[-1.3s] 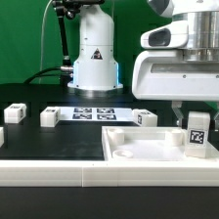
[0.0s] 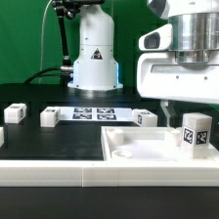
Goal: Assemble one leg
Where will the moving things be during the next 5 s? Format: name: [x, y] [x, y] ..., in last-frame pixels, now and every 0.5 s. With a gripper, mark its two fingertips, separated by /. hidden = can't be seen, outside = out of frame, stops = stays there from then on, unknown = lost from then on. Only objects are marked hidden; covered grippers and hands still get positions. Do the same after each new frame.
white table leg with tags: [196, 136] [196, 136] [196, 136] [194, 135] [196, 136] [197, 136] [197, 136] [197, 136] [197, 136] [195, 136] [191, 135]
gripper: [179, 128]/[215, 133] [171, 130]/[215, 132] [174, 132]/[213, 131] [184, 131]/[203, 131] [188, 132]/[207, 134] [188, 131]/[204, 135] [180, 130]/[215, 136] [173, 132]/[217, 134] [179, 132]/[217, 131] [188, 132]/[209, 131] [188, 132]/[207, 132]

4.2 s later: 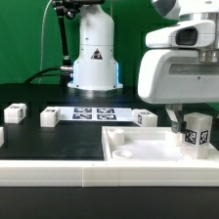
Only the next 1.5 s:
white table leg with tags: [197, 136] [193, 136] [189, 135] [185, 135]
white square tabletop: [161, 146] [158, 146] [155, 145] [152, 144]
gripper: [182, 132]/[217, 130] [191, 132]/[206, 131] [188, 131]/[208, 133] [178, 130]/[198, 133]

